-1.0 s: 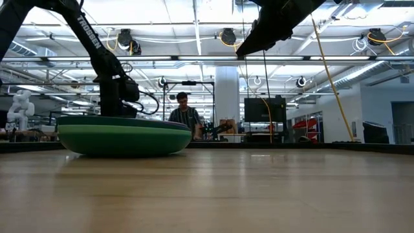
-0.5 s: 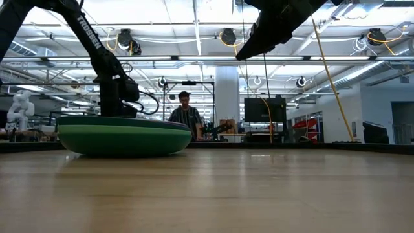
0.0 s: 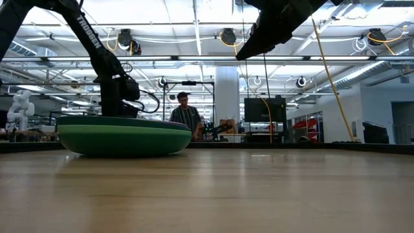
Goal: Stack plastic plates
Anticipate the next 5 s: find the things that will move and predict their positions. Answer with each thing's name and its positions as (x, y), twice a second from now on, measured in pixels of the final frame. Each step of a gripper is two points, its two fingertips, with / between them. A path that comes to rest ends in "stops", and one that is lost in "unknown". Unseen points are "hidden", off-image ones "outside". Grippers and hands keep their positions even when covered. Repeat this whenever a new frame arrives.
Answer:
translucent blue plastic plate: hidden hidden hidden hidden (164, 70) (150, 105) hidden hidden hidden hidden hidden
robot's left gripper: (114, 147)/(114, 147) (119, 136)/(119, 136) (132, 111)/(133, 111) (149, 83)/(149, 83) (160, 60)/(160, 60) (149, 89)/(149, 89) (150, 89)/(151, 88) (151, 60)/(150, 58) (123, 47)/(120, 44) (110, 49)/(108, 46) (108, 77)/(106, 74)
robot's right gripper: (237, 57)/(236, 58) (237, 56)/(236, 58) (237, 57)/(236, 58) (238, 57)/(237, 58) (241, 59)/(240, 61) (245, 58)/(244, 60) (245, 58)/(244, 59) (276, 78)/(274, 79) (285, 49)/(282, 50) (312, 48)/(310, 49) (325, 57)/(323, 58)

